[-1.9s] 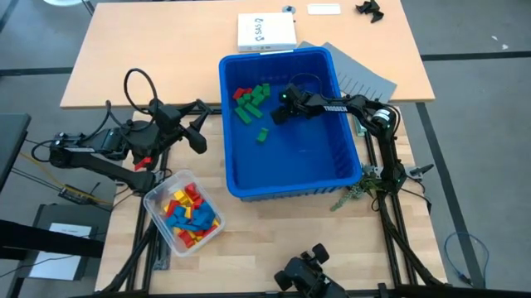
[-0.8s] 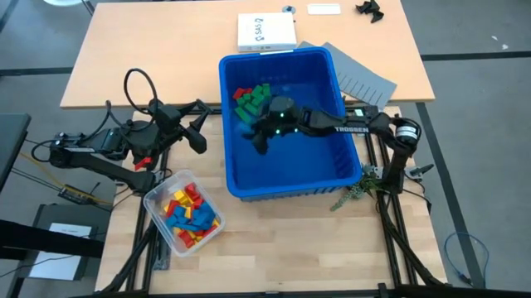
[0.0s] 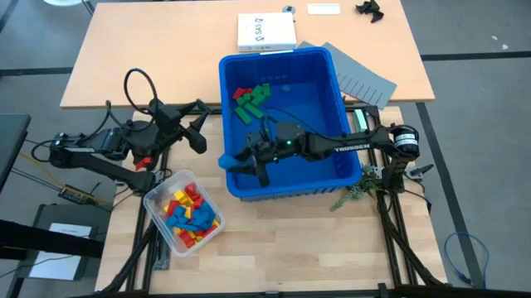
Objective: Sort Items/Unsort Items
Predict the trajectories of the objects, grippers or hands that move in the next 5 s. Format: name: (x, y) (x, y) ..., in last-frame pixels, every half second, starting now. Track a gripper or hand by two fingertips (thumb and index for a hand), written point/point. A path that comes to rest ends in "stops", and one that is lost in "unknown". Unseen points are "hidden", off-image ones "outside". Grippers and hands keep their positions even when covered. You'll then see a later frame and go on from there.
long blue block: (228, 162) (227, 160) (226, 160) (208, 180) (191, 193) (188, 208) (187, 215) stops
robot's right gripper: (227, 170)/(226, 163) (225, 166)/(224, 159) (224, 166)/(223, 158) (211, 191)/(209, 183) (190, 200)/(188, 192) (195, 195)/(192, 181) (242, 156)/(241, 142) (261, 103)/(264, 91) (257, 78)/(263, 67) (269, 84)/(280, 75) (283, 83)/(294, 77)

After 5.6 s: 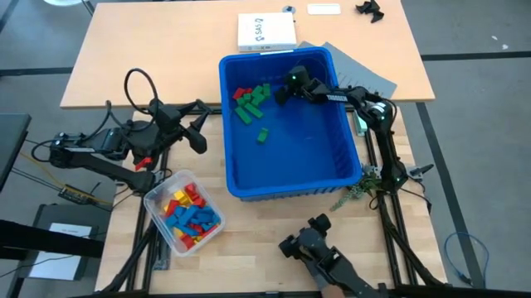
small blue block: hidden hidden hidden (233, 135) (225, 158) (205, 183) (199, 201) (202, 208) stops
gloved hand on the right: (301, 251)/(311, 241) (304, 252)/(314, 242) (298, 265)/(308, 254) outside outside outside outside outside outside outside outside
robot's left gripper: (197, 103)/(208, 112) (197, 103)/(208, 112) (197, 103)/(208, 112) (197, 103)/(208, 112) (197, 103)/(208, 112) (197, 103)/(208, 112) (197, 101)/(208, 110) (195, 95)/(206, 103) (216, 97)/(227, 107) (250, 92)/(259, 102) (266, 114)/(273, 121)
robot's right gripper: (280, 88)/(290, 82) (283, 92)/(289, 88) (275, 90)/(279, 86) (240, 120)/(240, 114) (221, 168)/(219, 160) (204, 193)/(201, 185) (192, 199)/(189, 187) (228, 169)/(224, 154) (277, 116)/(276, 102) (297, 97)/(301, 83) (300, 97)/(307, 87)

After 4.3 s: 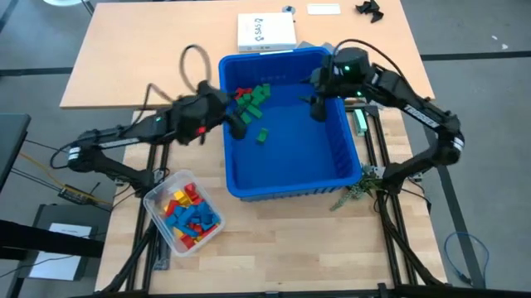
green arch block: (262, 135) (262, 135) (262, 135) hidden hidden hidden (265, 137) (265, 137) hidden hidden (275, 131)
robot's left gripper: (238, 92)/(248, 103) (260, 103)/(268, 112) (266, 125)/(273, 131) (260, 131)/(268, 137) (262, 132)/(268, 137) (268, 133)/(268, 133) (267, 128)/(273, 134) (264, 127)/(274, 137) (265, 127)/(273, 136) (269, 130)/(271, 132) (272, 130)/(273, 132)
robot's right gripper: (295, 98)/(298, 84) (298, 97)/(303, 85) (302, 98)/(309, 88) (301, 99)/(308, 89) (301, 101)/(308, 91) (301, 102)/(308, 92) (302, 103)/(308, 93) (302, 103)/(308, 92) (301, 103)/(308, 92) (302, 103)/(308, 93) (302, 108)/(309, 98)

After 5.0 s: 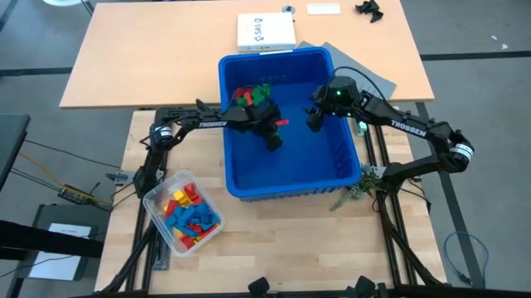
green arch block: (275, 131) (274, 126) (241, 139) (204, 171) hidden (192, 224) stops
gloved hand on the left: outside outside outside outside outside outside outside outside (246, 279)/(239, 264) (247, 276)/(239, 262) (251, 283)/(246, 272)
robot's left gripper: (272, 130)/(273, 132) (270, 118)/(271, 119) (244, 125)/(245, 127) (201, 162)/(202, 164) (187, 201)/(188, 203) (186, 192)/(192, 202) (216, 155)/(222, 166) (237, 110)/(245, 123) (257, 96)/(261, 109) (256, 104)/(256, 111) (263, 122)/(263, 123)

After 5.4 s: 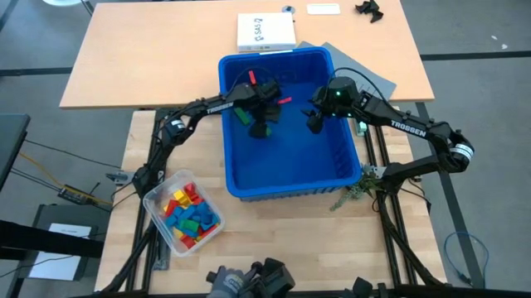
long green block: (264, 127) (263, 129) (262, 121) (261, 114) (254, 115) (224, 151) (194, 186) (193, 192) (191, 197) (190, 201) (190, 201)
robot's left gripper: (268, 118)/(265, 127) (267, 126)/(262, 136) (266, 130)/(264, 135) (270, 118)/(270, 124) (254, 104)/(256, 111) (216, 124)/(220, 131) (192, 185)/(195, 192) (187, 190)/(192, 201) (210, 151)/(218, 164) (239, 105)/(249, 119) (251, 74)/(263, 87)

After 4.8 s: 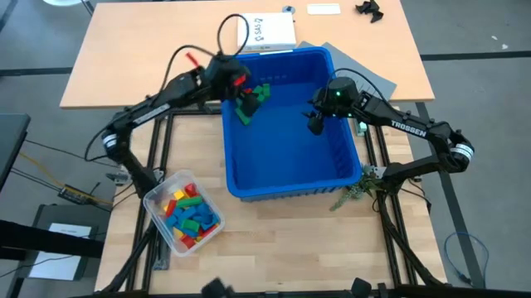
small green cube: (260, 98) hidden hidden hidden hidden hidden hidden hidden (270, 102) stops
robot's left gripper: (246, 80)/(258, 94) (252, 81)/(262, 92) (256, 89)/(264, 99) (254, 96)/(261, 105) (252, 109)/(259, 118) (257, 99)/(264, 108) (260, 105)/(264, 111) (269, 95)/(272, 101) (253, 93)/(257, 100) (220, 131)/(225, 138) (189, 179)/(195, 185)

